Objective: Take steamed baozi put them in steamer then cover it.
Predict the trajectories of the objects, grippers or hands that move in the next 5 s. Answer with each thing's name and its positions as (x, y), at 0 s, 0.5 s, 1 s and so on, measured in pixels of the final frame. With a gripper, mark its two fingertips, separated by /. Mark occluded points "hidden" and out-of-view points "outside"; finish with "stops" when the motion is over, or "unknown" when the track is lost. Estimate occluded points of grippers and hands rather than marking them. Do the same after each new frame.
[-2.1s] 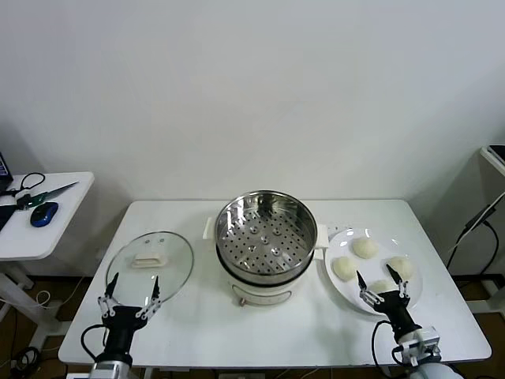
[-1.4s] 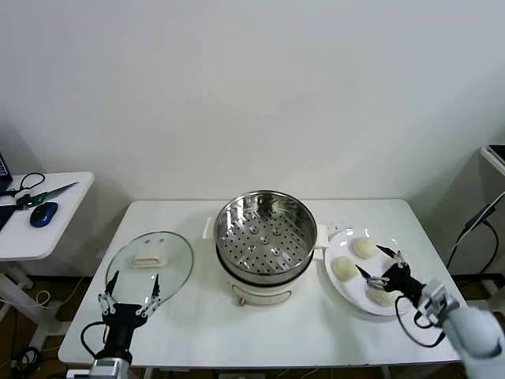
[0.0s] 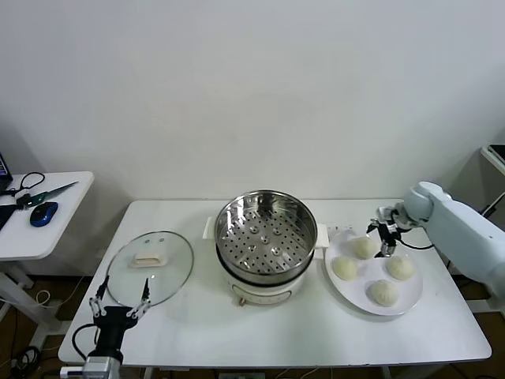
white baozi: (365, 247) (364, 246) (363, 246) (358, 220) (317, 182) (274, 196) (264, 213) (264, 218) stops
robot's left gripper: (108, 276)/(146, 278) (104, 277)/(142, 279) (103, 279)/(141, 281) (103, 281)/(142, 283) (108, 283)/(146, 285) (107, 282)/(145, 285) (105, 284)/(144, 287) (105, 284)/(144, 287) (104, 283)/(143, 286) (100, 280)/(139, 283) (96, 283)/(136, 286)
robot's right gripper: (368, 236)/(375, 261) (363, 239)/(371, 261) (363, 238)/(370, 257) (348, 204)/(360, 222) (295, 177)/(315, 189) (258, 202)/(280, 204) (254, 220)/(276, 220) (252, 219)/(280, 218) (277, 196)/(306, 204) (340, 201)/(356, 227) (357, 243)/(367, 270)

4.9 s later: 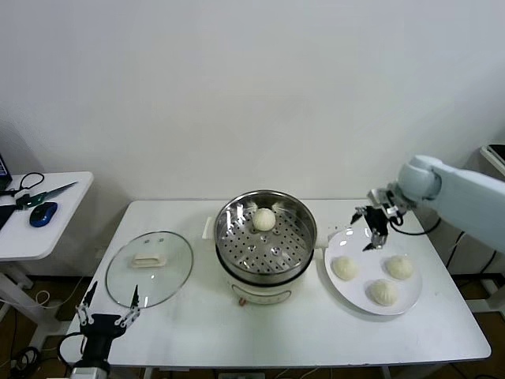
white baozi: (345, 268) (344, 267) (344, 267) (343, 266) (322, 238) (300, 210) (270, 202) (247, 228) (242, 240) stops
robot's left gripper: (96, 282)/(136, 285) (95, 288)/(135, 291) (96, 290)/(135, 293) (96, 290)/(136, 293) (99, 289)/(138, 292) (107, 289)/(146, 292) stops
robot's right gripper: (356, 236)/(367, 263) (351, 254)/(360, 280) (343, 258)/(351, 284) (344, 257)/(350, 280) (346, 230)/(352, 252) (311, 188)/(316, 211) (263, 199)/(268, 222) (243, 226)/(249, 249) (242, 231)/(248, 258) (266, 214)/(274, 241) (336, 219)/(346, 248)

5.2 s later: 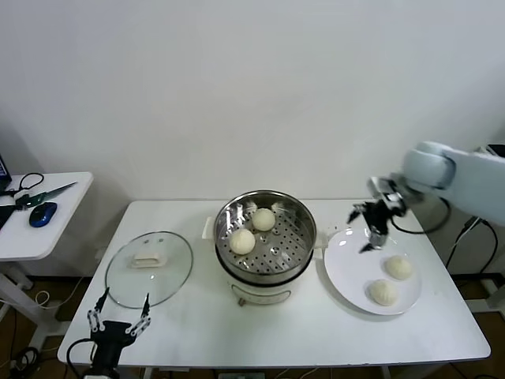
white baozi: (383, 292) (383, 292) (383, 292) (383, 292) (372, 280) (347, 248) (322, 216) (299, 219) (277, 246) (264, 261) (264, 261)
robot's right gripper: (360, 234)/(371, 264) (385, 268)/(398, 297) (378, 277)/(391, 305) (379, 282)/(391, 308) (378, 281)/(389, 305) (361, 238)/(380, 257) (317, 203)/(343, 213) (267, 231)/(294, 232) (255, 262)/(282, 261) (250, 263)/(283, 262) (261, 226)/(292, 235)

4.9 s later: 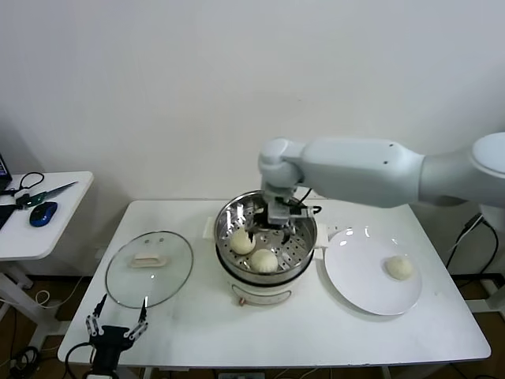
white baozi: (399, 268) (399, 268) (399, 268) (399, 268) (399, 268) (399, 266) (392, 255) (360, 213) (312, 197) (289, 221) (287, 234)
robot's left gripper: (106, 294)/(144, 299) (106, 292)/(144, 296) (104, 293)/(143, 297) (105, 294)/(143, 297) (105, 295)/(143, 299) (106, 296)/(144, 300) (108, 293)/(146, 297) (114, 291)/(152, 296) (120, 286)/(157, 292) stops
robot's right gripper: (256, 237)/(287, 242) (310, 194)/(329, 218) (372, 218)/(382, 245) (401, 247)/(410, 274) (399, 256)/(408, 283) (396, 259)/(405, 284) (394, 252)/(401, 274) (359, 201)/(363, 223) (308, 189)/(313, 212) (289, 214)/(295, 236) (285, 229)/(292, 252)

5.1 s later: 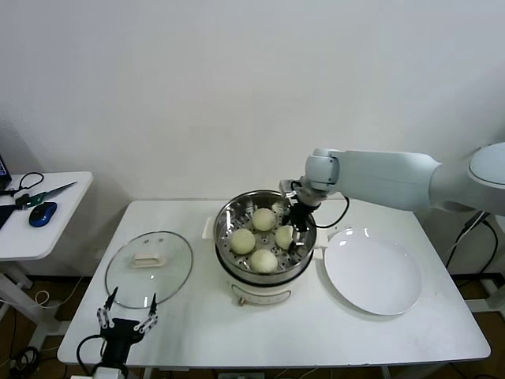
robot's left gripper: (118, 287)/(155, 293) (116, 287)/(153, 293) (115, 289)/(153, 295) (109, 285)/(148, 290) (98, 277)/(138, 283) (119, 263)/(141, 283) (139, 258)/(145, 278) (142, 243)/(147, 262) (140, 235)/(145, 254) (145, 235)/(149, 247) (146, 242)/(147, 243)
robot's right gripper: (285, 229)/(292, 253) (285, 221)/(293, 247) (285, 201)/(290, 228) (298, 180)/(288, 207) (318, 177)/(297, 197) (360, 200)/(333, 211) (388, 225)/(359, 231) (397, 238)/(367, 242) (398, 244)/(369, 248) (397, 248)/(368, 252) (398, 250)/(368, 255)

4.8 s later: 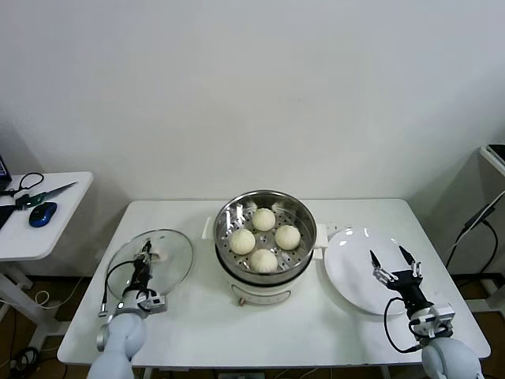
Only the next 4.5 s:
glass lid with white handle: (150, 266) (139, 261) (110, 249) (160, 232) (208, 227) (256, 223) (262, 229) (266, 231) stops
robot's left gripper: (147, 239)/(149, 245) (139, 236)/(139, 238) (110, 221)/(111, 222) (150, 201)/(151, 203) (210, 188)/(210, 190) (254, 190)/(255, 192) (267, 199)/(267, 201) (270, 201)/(270, 203) stops
robot's right gripper: (398, 250)/(368, 254) (400, 251)/(371, 255) (403, 246)/(374, 251) (401, 243)/(372, 248) (402, 241)/(374, 247) (409, 246)/(380, 251) stops

